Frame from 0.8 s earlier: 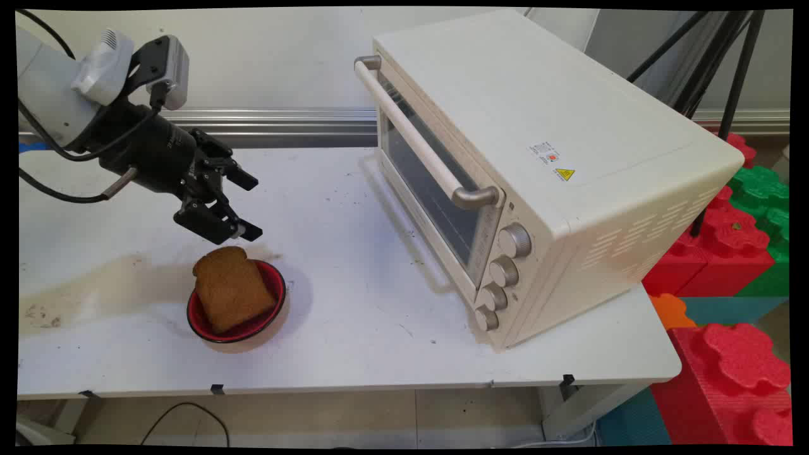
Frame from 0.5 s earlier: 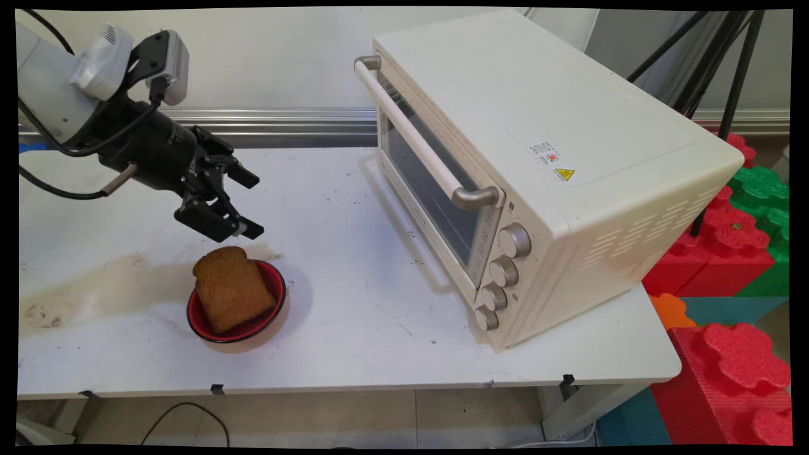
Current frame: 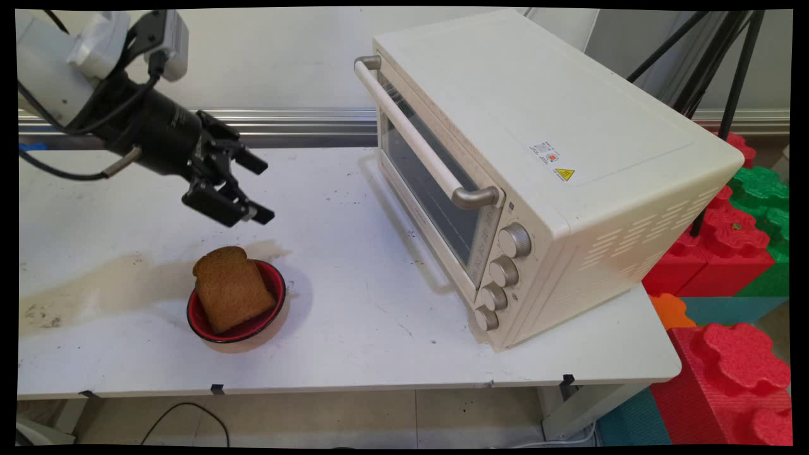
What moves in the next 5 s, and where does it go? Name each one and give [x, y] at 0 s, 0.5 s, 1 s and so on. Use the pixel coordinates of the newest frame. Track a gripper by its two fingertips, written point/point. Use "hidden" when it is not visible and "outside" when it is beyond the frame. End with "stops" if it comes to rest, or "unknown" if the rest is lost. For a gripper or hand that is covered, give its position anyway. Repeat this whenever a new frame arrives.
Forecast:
oven door with glass and handle: [430, 176] [430, 176] [430, 176] [430, 176] [430, 176] [430, 176] [430, 176] [430, 176] [426, 178] [421, 180] [409, 186]
black robot gripper: [271, 217]/[265, 168] [288, 175]/[277, 127] [312, 139]/[297, 92] [341, 111]/[322, 65] [375, 99]/[353, 57] [391, 95]/[375, 66] [406, 92]/[395, 75] [414, 101]/[409, 91] [409, 113]/[405, 104] [400, 127]/[396, 118] [380, 146]/[376, 137]

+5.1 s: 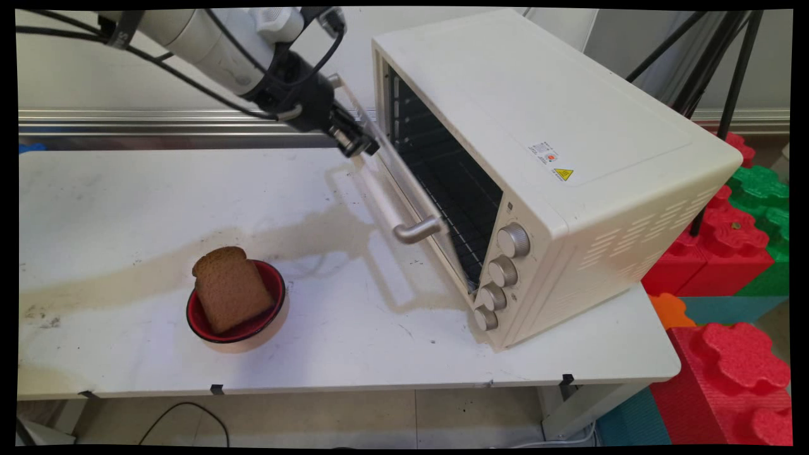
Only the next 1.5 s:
oven door with glass and handle: [404, 188] [390, 198] [380, 207] [372, 216]
black robot gripper: [373, 152]/[369, 143] [352, 174]/[348, 165] [332, 191]/[328, 182] [317, 206]/[313, 196]

